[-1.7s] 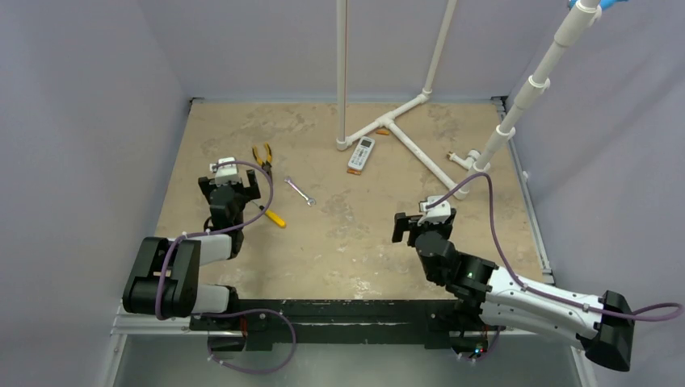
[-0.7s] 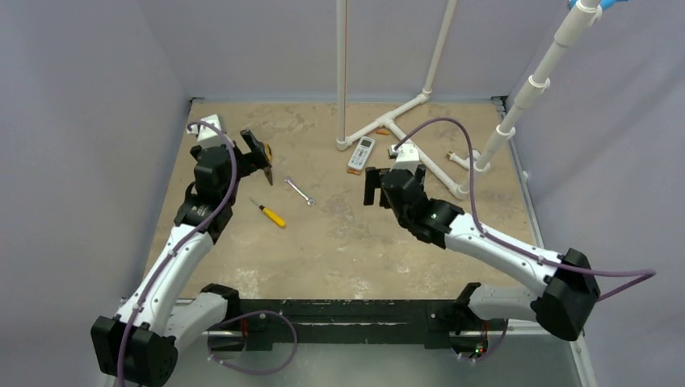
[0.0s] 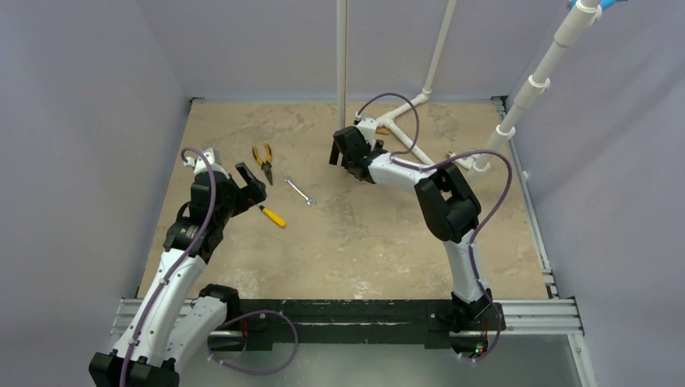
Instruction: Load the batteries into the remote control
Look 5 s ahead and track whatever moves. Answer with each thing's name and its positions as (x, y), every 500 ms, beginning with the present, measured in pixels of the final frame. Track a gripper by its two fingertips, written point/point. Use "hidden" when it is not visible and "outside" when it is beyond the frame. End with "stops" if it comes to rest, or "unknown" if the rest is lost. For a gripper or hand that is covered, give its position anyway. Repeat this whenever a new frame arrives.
white remote control: hidden hidden hidden (359, 169) (341, 201) (336, 207) (338, 207) stops
robot's left gripper: (234, 198)/(263, 184) (238, 199)/(266, 186) (239, 200)/(267, 187) (265, 190)/(287, 181) (304, 195)/(321, 186) (323, 200)/(332, 196) (329, 194)/(333, 192) (330, 194)/(333, 193) (332, 186)/(334, 187) (331, 184)/(333, 185) (322, 179)/(337, 175)
robot's right gripper: (339, 156)/(367, 161) (348, 154)/(372, 159) (367, 169)/(381, 171) (355, 180)/(370, 177) (340, 216)/(351, 210) (336, 222)/(346, 214) (337, 222)/(352, 210) (348, 212)/(361, 203) (350, 214)/(352, 207) (348, 216)/(348, 215) (355, 212)/(359, 209)

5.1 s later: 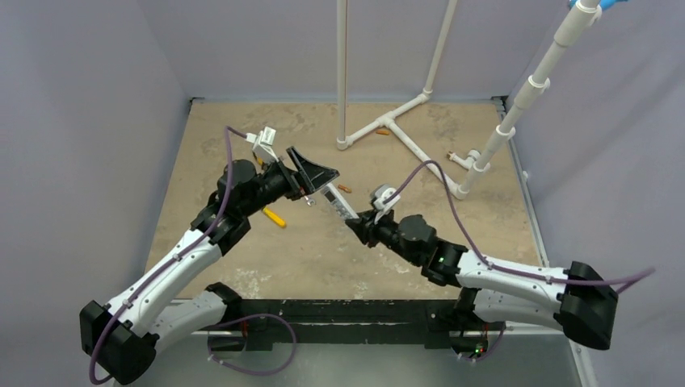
robot's left gripper: (321, 178)/(337, 172) (321, 190)/(338, 181) (325, 193)/(340, 185) (334, 192)/(340, 188) (339, 190)/(342, 189) (339, 192)/(341, 192) (342, 192)/(344, 193) (341, 192)/(343, 192) (341, 187)/(348, 186) stops
robot's right gripper: (349, 218)/(353, 214) (352, 217)/(356, 212) (352, 214)/(357, 210) (349, 210)/(354, 206) (332, 228)/(353, 202) (352, 217)/(375, 189) (344, 224)/(364, 200) (348, 219)/(360, 205) (345, 216)/(356, 203) stops

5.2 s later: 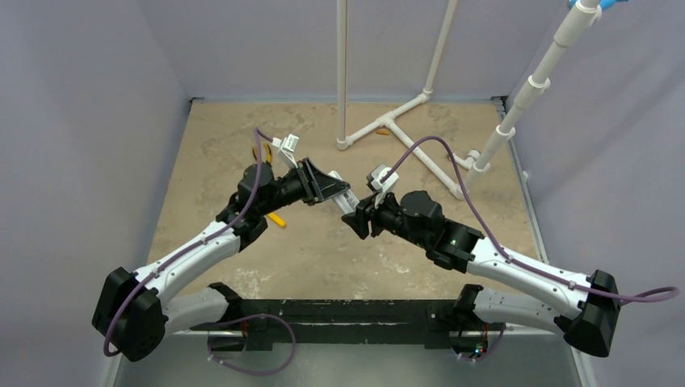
white remote control: (345, 196) (344, 200) (343, 204) (348, 217) (349, 222) (349, 227) stops
white battery cover: (351, 205) (350, 210) (348, 216) (352, 229) (353, 235) (352, 240) (354, 241) stops
robot's left gripper: (344, 185)/(349, 184) (342, 185)/(346, 184) (340, 187)/(343, 187) (350, 205)/(352, 207) (351, 210)/(353, 212) (353, 215)/(354, 216) (354, 215)/(356, 216) stops
robot's right gripper: (344, 215)/(356, 203) (344, 214)/(356, 203) (345, 217)/(368, 191) (358, 241)/(366, 211) (357, 253)/(356, 236) (357, 250)/(356, 234) (356, 251)/(355, 236) (355, 250)/(354, 236) (357, 248)/(356, 233) (359, 246)/(358, 232) (360, 239)/(360, 225)

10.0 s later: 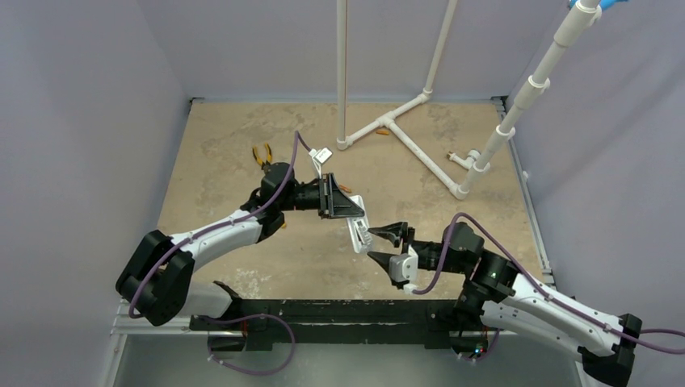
white battery cover: (364, 234) (365, 235) (365, 234) (365, 234) (365, 234) (365, 234) (369, 236) (374, 238) (381, 244) (396, 252) (397, 252)
robot's right gripper: (367, 251)/(367, 231) (362, 248)/(366, 227) (360, 226)/(384, 203) (359, 234)/(383, 216) (360, 233)/(378, 220) (359, 235)/(372, 225) (362, 235)/(370, 229) (366, 232)/(370, 229) (366, 230)/(371, 226) (386, 221)/(401, 216) (401, 237)/(415, 236)

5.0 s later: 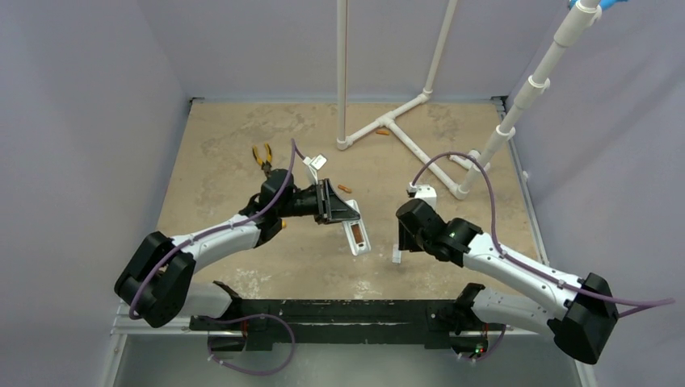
robot's right gripper: (401, 239)/(414, 238) (395, 252)/(408, 251) (394, 254)/(406, 254) (392, 250)/(399, 250) (393, 251)/(401, 251) (397, 257)/(403, 257) (394, 257)/(401, 256) (392, 257)/(398, 256) (390, 257)/(398, 256) (390, 257)/(399, 257) (384, 255)/(392, 254)

